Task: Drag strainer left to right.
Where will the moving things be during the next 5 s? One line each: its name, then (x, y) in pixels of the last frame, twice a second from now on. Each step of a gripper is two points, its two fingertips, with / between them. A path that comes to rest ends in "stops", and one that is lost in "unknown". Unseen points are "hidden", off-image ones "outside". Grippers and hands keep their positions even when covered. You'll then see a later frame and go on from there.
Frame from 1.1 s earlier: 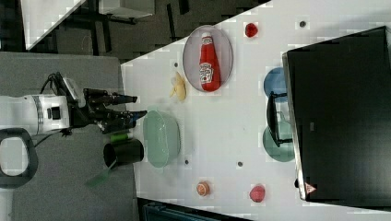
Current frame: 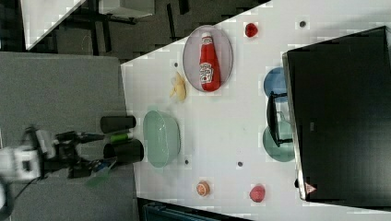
green oval strainer: (161, 139) (161, 139) (161, 139) (162, 139) (166, 136) (171, 133) (180, 129) (193, 129) (206, 131) (218, 130) (229, 130)
black robot gripper: (104, 137)/(116, 161) (128, 138)/(136, 160) (150, 137)/(154, 157) (165, 129)/(169, 152) (171, 125)/(174, 149) (175, 122)/(178, 146) (185, 116)/(188, 142) (201, 114)/(202, 142) (220, 115)/(220, 144) (233, 113)/(233, 144) (246, 112)/(247, 143)

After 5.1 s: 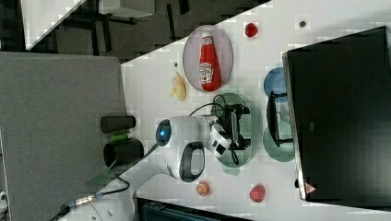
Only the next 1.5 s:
black robot gripper: (249, 111)/(250, 143) (222, 125)/(228, 152) (161, 134)/(173, 161) (117, 140)/(134, 167)

